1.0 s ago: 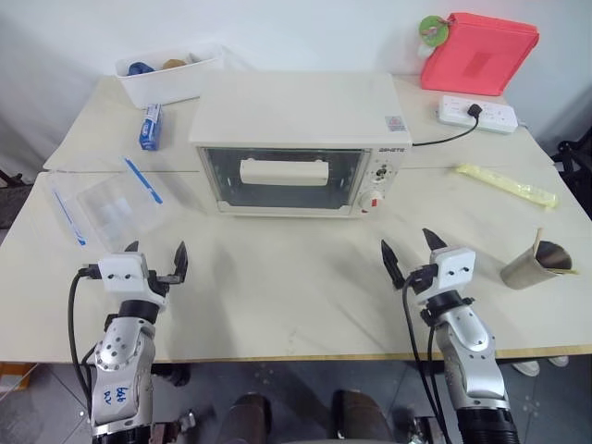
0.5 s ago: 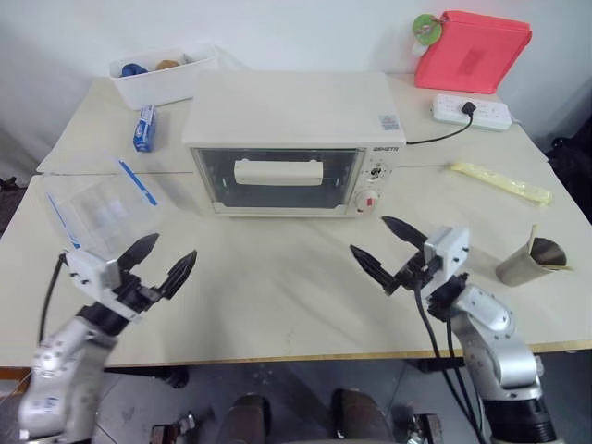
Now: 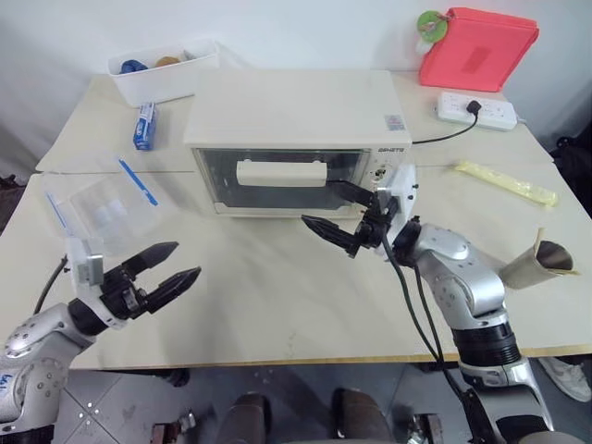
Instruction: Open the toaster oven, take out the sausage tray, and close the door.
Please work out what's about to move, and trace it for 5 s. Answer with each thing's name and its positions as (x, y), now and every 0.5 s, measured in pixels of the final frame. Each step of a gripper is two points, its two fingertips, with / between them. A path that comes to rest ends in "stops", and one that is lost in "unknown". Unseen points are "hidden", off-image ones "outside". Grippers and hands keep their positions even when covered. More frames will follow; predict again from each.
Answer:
glass oven door with white handle: (280, 180) (278, 193) (280, 205) (283, 217) (277, 248) (277, 248) (269, 249) (269, 249) (269, 249) (254, 251) (269, 249)
ridged metal baking tray: hidden (280, 154) (280, 154) (280, 154) (280, 154) (280, 154) (268, 155) (261, 155) (257, 154) (252, 178) (268, 208)
red sausage: hidden hidden hidden hidden hidden hidden hidden hidden hidden (265, 159) (283, 183)
left gripper: (179, 243)/(201, 268) (170, 237)/(196, 258) (169, 188)/(177, 193) (213, 197)/(215, 201) (220, 241)/(223, 245) (189, 251)/(206, 264) (170, 247)/(205, 269) (178, 224)/(212, 246) (178, 172)/(209, 193) (183, 167)/(214, 189) (177, 197)/(203, 207)
right gripper: (301, 216)/(325, 182) (290, 246)/(309, 199) (294, 271)/(308, 219) (311, 278)/(328, 230) (361, 285)/(381, 246) (301, 233)/(319, 190) (279, 183)/(287, 153) (275, 169)/(276, 163) (270, 170)/(271, 165) (263, 206)/(262, 201) (285, 238)/(282, 231)

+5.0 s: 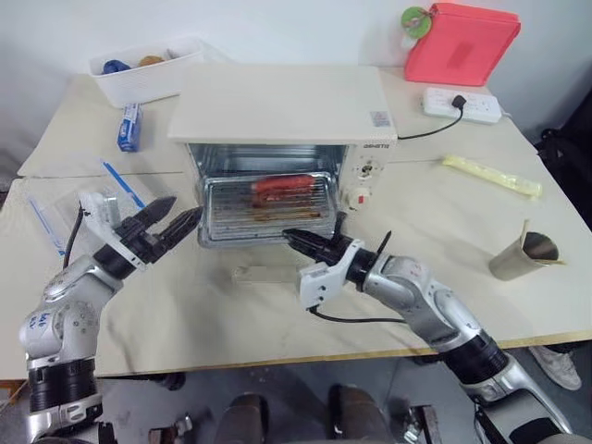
glass oven door with white handle: (269, 249) (269, 249) (269, 249) (269, 249) (269, 249) (269, 249) (270, 200) (278, 178) stops
ridged metal baking tray: (268, 208) (272, 223) (255, 228) (243, 239) (176, 252) (118, 251) (87, 257) (100, 271) (221, 282) (262, 284) (277, 284)
red sausage: (283, 183) (281, 194) (264, 194) (252, 208) (167, 207) (110, 218) (70, 225) (89, 234) (228, 249) (267, 254) (285, 258)
left gripper: (177, 197)/(203, 207) (197, 221)/(212, 223) (224, 224)/(226, 229) (213, 237)/(214, 242) (144, 262)/(149, 268) (92, 270)/(97, 276) (60, 278)/(65, 285) (72, 288)/(76, 293) (189, 283)/(191, 290) (199, 277)/(204, 289) (178, 273)/(188, 292)
right gripper: (285, 238)/(282, 231) (290, 249)/(289, 244) (280, 251)/(279, 244) (299, 267)/(299, 242) (366, 263)/(373, 238) (342, 270)/(343, 267) (328, 223)/(329, 219) (346, 220)/(348, 216) (387, 313)/(394, 261) (388, 313)/(400, 263) (388, 321)/(400, 270)

